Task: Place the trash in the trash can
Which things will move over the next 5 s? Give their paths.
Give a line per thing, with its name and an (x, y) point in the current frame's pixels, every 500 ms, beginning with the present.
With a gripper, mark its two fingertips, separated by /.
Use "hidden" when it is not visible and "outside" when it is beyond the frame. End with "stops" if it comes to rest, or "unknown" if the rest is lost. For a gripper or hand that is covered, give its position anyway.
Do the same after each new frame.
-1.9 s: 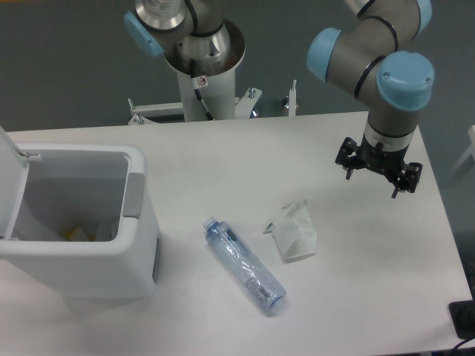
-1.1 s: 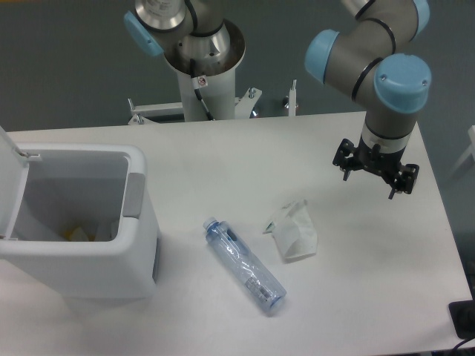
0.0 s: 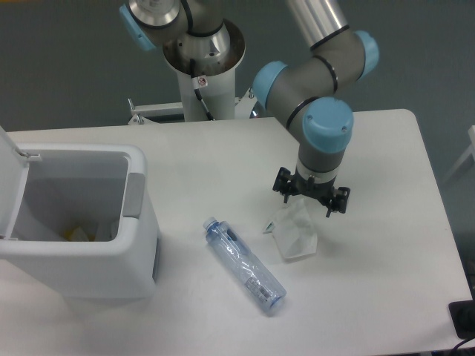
white plastic wrapper: (294, 231) (294, 231) (296, 235) (307, 244) (308, 257) (292, 260) (239, 247) (192, 239) (149, 233) (107, 227) (97, 225)
gripper: (328, 211)/(289, 198) (312, 227)/(275, 213) (292, 229)/(283, 226) (294, 232)/(294, 232) (294, 246)/(294, 246) (280, 249)/(280, 249) (237, 230)/(237, 230) (138, 203)/(138, 203) (79, 182)/(76, 180) (101, 183)/(48, 148) (189, 208)/(134, 182)

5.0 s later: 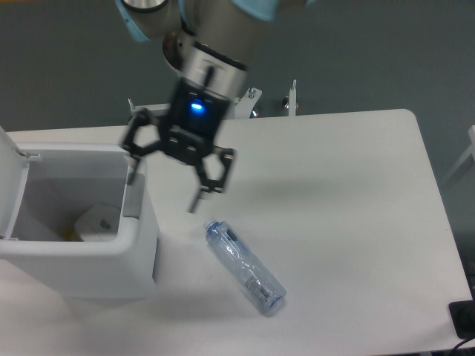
clear plastic bottle: (246, 266) (246, 266) (246, 266) (246, 266) (246, 266) (246, 266) (247, 259) (248, 258) (257, 265) (263, 280) (252, 281)
gripper: (189, 208)/(134, 182) (290, 252)/(234, 238) (306, 266)/(255, 257) (313, 264)/(269, 263) (299, 284)/(258, 291) (286, 283)/(248, 294) (274, 285)/(247, 294) (270, 287)/(253, 293) (277, 296)/(259, 302) (294, 309)/(275, 315) (281, 318)/(260, 322)

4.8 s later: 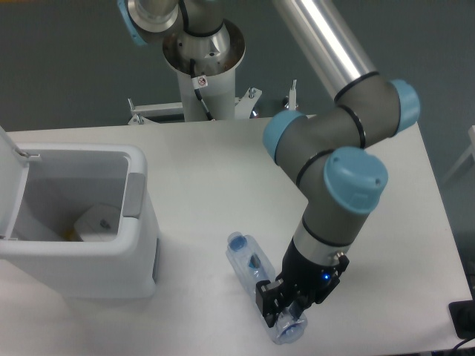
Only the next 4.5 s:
clear plastic bottle: (266, 289) (235, 271) (204, 253) (107, 231) (82, 244) (91, 223) (79, 234) stops
gripper: (291, 317)/(271, 322) (266, 307)/(241, 307) (225, 269)/(192, 257) (115, 245)/(84, 229) (88, 263)/(53, 247) (106, 260)/(50, 231) (180, 255)/(116, 228) (298, 254)/(236, 235) (338, 248)/(277, 239) (385, 206)/(336, 198)

